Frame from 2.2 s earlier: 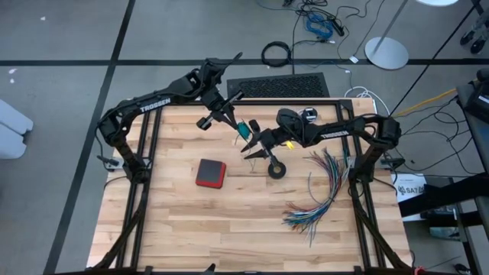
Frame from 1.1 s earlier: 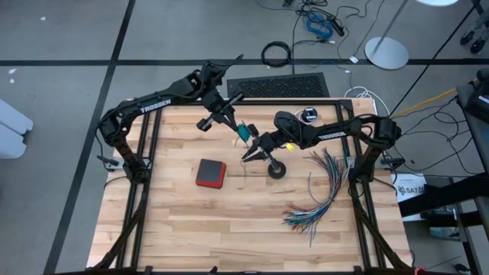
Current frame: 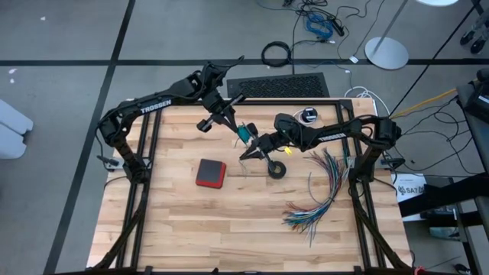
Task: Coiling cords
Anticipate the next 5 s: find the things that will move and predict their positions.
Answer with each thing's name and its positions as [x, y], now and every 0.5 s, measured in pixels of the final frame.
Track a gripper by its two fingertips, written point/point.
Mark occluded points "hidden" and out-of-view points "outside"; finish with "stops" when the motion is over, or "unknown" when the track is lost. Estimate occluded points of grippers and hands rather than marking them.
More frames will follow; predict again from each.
green wire spool: [244, 134] [244, 144] [247, 144] [247, 143] [249, 139] [251, 134] [253, 126] [255, 118] [253, 120] [251, 127] [251, 132]
robot's left gripper: [236, 130]/[236, 130] [236, 139]/[236, 139] [241, 143]/[241, 143] [242, 140]/[242, 140] [243, 143]/[243, 143] [249, 132]/[249, 132] [251, 125]/[251, 125] [251, 116]/[251, 116] [249, 118]/[249, 118] [241, 125]/[241, 126] [241, 131]/[241, 131]
robot's right gripper: [241, 158]/[241, 158] [240, 139]/[240, 139] [241, 126]/[241, 126] [244, 123]/[244, 123] [246, 122]/[246, 122] [251, 122]/[251, 122] [257, 122]/[257, 122] [261, 119]/[261, 119] [258, 130]/[259, 128] [257, 136]/[257, 133] [258, 148]/[257, 146]

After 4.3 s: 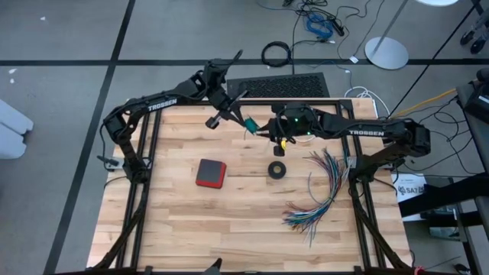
green wire spool: [251, 125] [251, 130] [251, 135] [251, 141] [251, 141] [251, 141] [251, 141] [251, 142] [251, 142] [253, 151] [258, 155]
robot's left gripper: [244, 124]/[244, 124] [241, 128]/[241, 128] [242, 135]/[242, 135] [242, 137]/[242, 137] [242, 138]/[242, 138] [242, 138]/[242, 138] [242, 138]/[242, 138] [243, 139]/[243, 139] [243, 139]/[243, 139] [244, 147]/[244, 147] [250, 154]/[250, 154]
robot's right gripper: [257, 133]/[257, 130] [256, 144]/[256, 141] [262, 150]/[261, 148] [260, 152]/[260, 152] [261, 148]/[259, 143] [269, 158]/[264, 153] [267, 166]/[262, 161] [261, 165]/[258, 161] [262, 165]/[259, 163] [258, 158]/[258, 158] [251, 138]/[251, 138]

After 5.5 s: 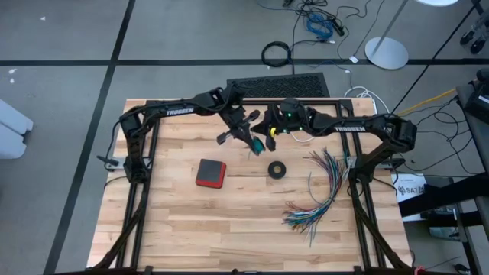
green wire spool: [258, 146] [259, 144] [260, 131] [266, 118] [268, 109] [268, 104] [268, 105] [266, 106] [261, 118] [262, 117] [269, 119]
robot's left gripper: [253, 145]/[253, 145] [255, 143]/[255, 143] [258, 130]/[258, 130] [262, 115]/[262, 115] [266, 105]/[266, 105] [269, 103]/[269, 103] [271, 106]/[271, 106] [269, 107]/[269, 107] [265, 120]/[265, 120] [267, 112]/[267, 112] [271, 114]/[271, 114]
robot's right gripper: [251, 129]/[251, 129] [250, 128]/[250, 128] [256, 122]/[256, 122] [263, 115]/[263, 115] [268, 107]/[268, 107] [271, 104]/[272, 103] [273, 111]/[273, 110] [271, 115]/[272, 114] [274, 122]/[274, 121] [273, 129]/[273, 128] [271, 128]/[271, 127]

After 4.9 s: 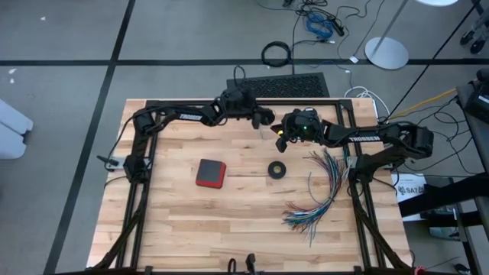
green wire spool: [267, 118] [276, 126] [284, 124] stops
robot's left gripper: [271, 110]/[271, 110] [276, 112]/[277, 113] [280, 121]/[279, 123] [262, 120]/[259, 128] [207, 114]/[208, 123] [198, 124]/[199, 132] stops
robot's right gripper: [271, 128]/[271, 127] [272, 132]/[273, 132] [282, 132]/[283, 131] [286, 124]/[287, 123] [315, 125]/[315, 124] [320, 130]/[321, 129] [315, 128]/[316, 127] stops

